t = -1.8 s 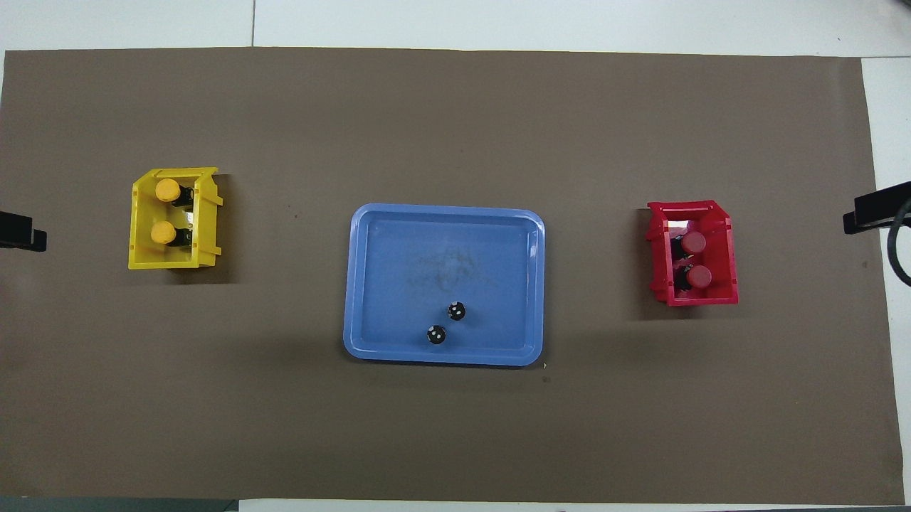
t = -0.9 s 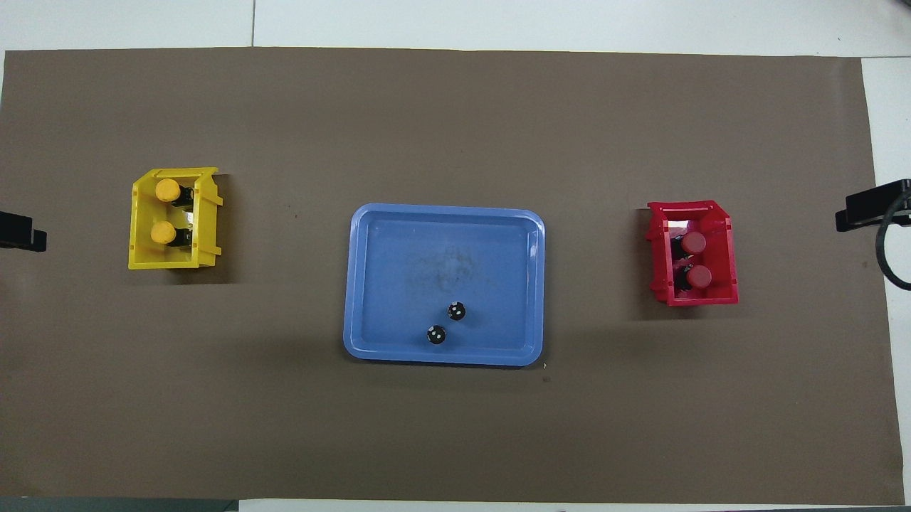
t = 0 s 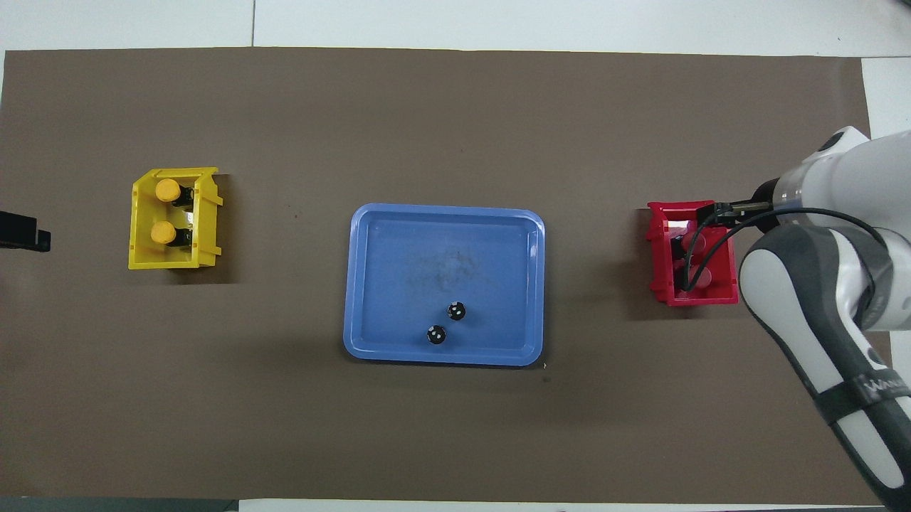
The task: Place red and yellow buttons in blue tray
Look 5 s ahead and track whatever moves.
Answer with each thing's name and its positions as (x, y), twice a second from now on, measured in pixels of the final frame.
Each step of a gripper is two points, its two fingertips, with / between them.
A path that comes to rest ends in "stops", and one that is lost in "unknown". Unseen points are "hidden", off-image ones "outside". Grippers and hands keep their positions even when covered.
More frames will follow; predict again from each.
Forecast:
red button: (689, 245) (689, 245) (689, 245) (689, 245) (694, 234) hidden hidden hidden (457, 250) stops
yellow button: (174, 192) (174, 192) (174, 192) (174, 192) (174, 192) (174, 192) (174, 192) (174, 192) (174, 192) (177, 171) (222, 167)
robot's left gripper: (38, 240)/outside (38, 247)/outside (37, 247)/outside (34, 242)/outside (37, 218)/outside (134, 191)/(76, 194) (161, 184)/(122, 185) (176, 182)/(137, 183) (180, 184)/(145, 185) (166, 176)/(142, 177) (244, 147)/(218, 153)
robot's right gripper: (742, 219)/(697, 221) (721, 233)/(684, 235) (715, 242)/(682, 244) (708, 243)/(682, 245) (722, 229)/(698, 231) (639, 200)/(613, 200) (501, 242)/(477, 239) (476, 250)/(453, 247) (503, 225)/(460, 219) (663, 223)/(617, 225) (725, 255)/(681, 261)

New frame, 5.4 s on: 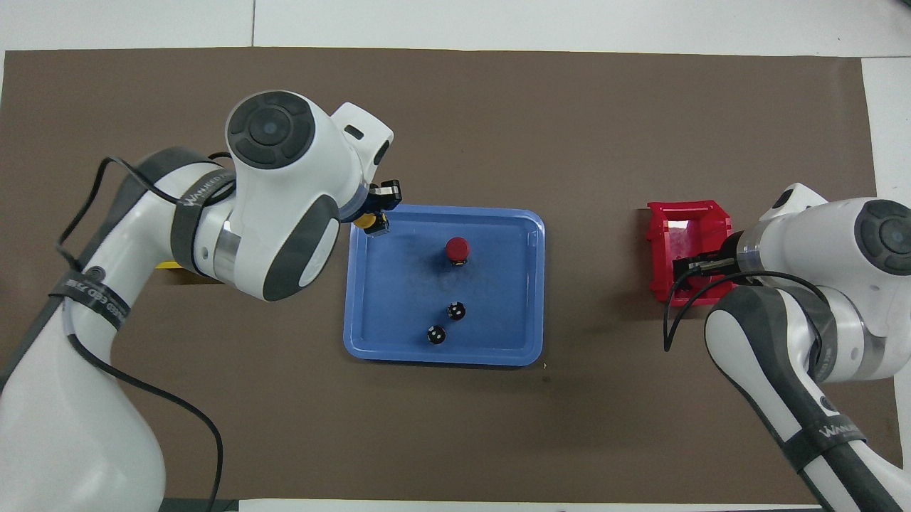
red button: (695, 277) (695, 277) (694, 277) (694, 267) hidden hidden hidden (503, 245) stops
yellow button: (372, 222) (409, 251) stops
robot's left gripper: (373, 207)/(349, 212) (412, 240)/(389, 243) (414, 244)/(392, 247) (421, 241)/(384, 246) (355, 219)/(295, 227) (141, 208)/(70, 208) (86, 207)/(17, 205) (146, 216)/(99, 214) (167, 223)/(123, 222) (173, 228)/(132, 227) (178, 228)/(140, 228)
robot's right gripper: (723, 260)/(682, 266) (727, 270)/(690, 276) (720, 271)/(689, 277) (709, 263)/(685, 269) (656, 217)/(629, 219) (532, 240)/(507, 240) (523, 241)/(500, 241) (562, 221)/(508, 219) (734, 174)/(663, 163) outside/(834, 200) outside/(849, 221)

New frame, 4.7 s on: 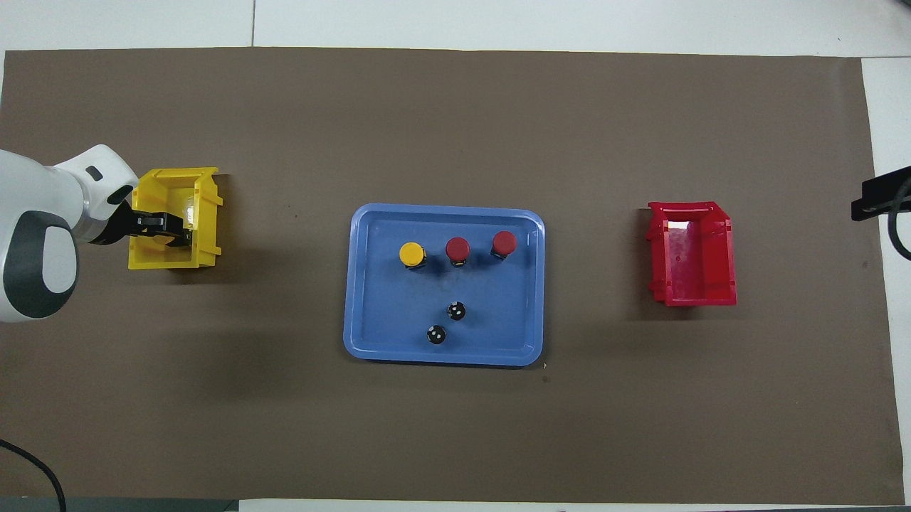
yellow button: (171, 235) (170, 234) (157, 209) (303, 226) (359, 250) (368, 257) stops
robot's left gripper: (175, 228)/(133, 228) (175, 228)/(150, 228) (146, 192)/(119, 192) (319, 222)/(295, 223) (367, 240)/(343, 241) (375, 249)/(351, 251) (375, 252)/(352, 254) (374, 253)/(351, 255) (380, 252)/(345, 254) (375, 241)/(322, 245) (278, 206)/(217, 210)
robot's right gripper: outside/(860, 210) outside/(850, 222) stops

